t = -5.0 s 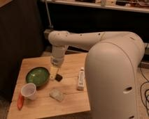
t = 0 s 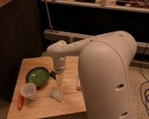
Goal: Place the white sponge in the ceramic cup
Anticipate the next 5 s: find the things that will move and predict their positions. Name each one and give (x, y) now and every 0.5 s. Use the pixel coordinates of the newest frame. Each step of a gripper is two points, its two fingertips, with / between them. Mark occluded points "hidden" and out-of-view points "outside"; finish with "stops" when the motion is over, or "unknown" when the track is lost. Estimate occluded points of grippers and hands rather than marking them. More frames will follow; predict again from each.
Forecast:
robot's right gripper: (59, 84)/(61, 71) (59, 86)/(62, 72) (60, 87)/(62, 73) (60, 87)/(62, 74) (61, 88)/(63, 75) (61, 88)/(63, 75) (61, 88)/(63, 75) (61, 89)/(63, 76) stops

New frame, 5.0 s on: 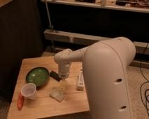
robot's right gripper: (62, 89)/(63, 77) (62, 90)/(63, 77) (62, 90)/(63, 77) (62, 90)/(64, 77) (63, 90)/(64, 78) (63, 90)/(64, 78) (63, 91)/(64, 78) (63, 96)/(64, 82) stops

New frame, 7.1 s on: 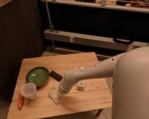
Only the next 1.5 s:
robot's right gripper: (57, 94)/(57, 92) (56, 88)/(56, 86) (56, 94)/(57, 85) (57, 100)/(58, 85)

